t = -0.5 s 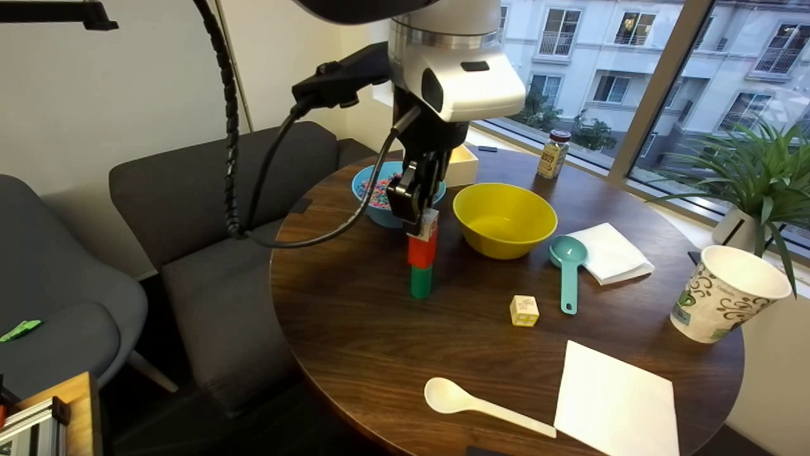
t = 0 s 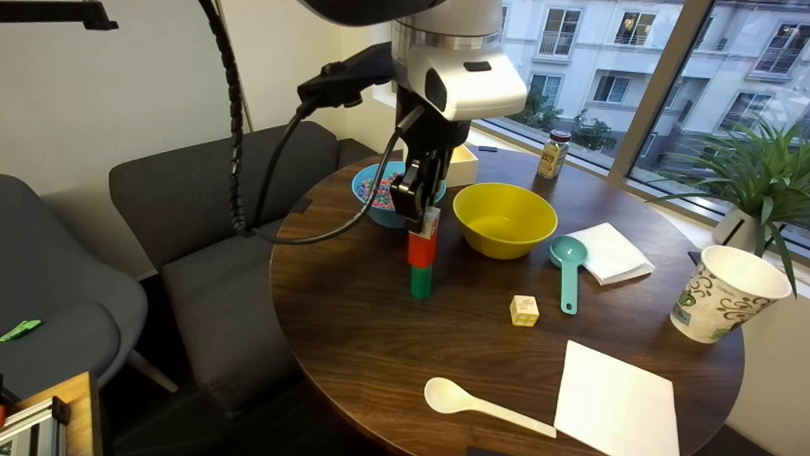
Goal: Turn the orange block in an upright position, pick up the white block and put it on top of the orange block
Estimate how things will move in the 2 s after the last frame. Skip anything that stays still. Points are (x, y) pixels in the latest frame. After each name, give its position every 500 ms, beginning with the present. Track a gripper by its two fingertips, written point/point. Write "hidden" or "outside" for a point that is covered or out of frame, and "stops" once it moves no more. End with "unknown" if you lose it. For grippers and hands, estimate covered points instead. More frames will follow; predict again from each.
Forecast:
gripper: (415, 232)/(424, 217) (416, 228)/(425, 214) (411, 233)/(428, 206) (417, 219)/(442, 179) (429, 165)/(452, 129)

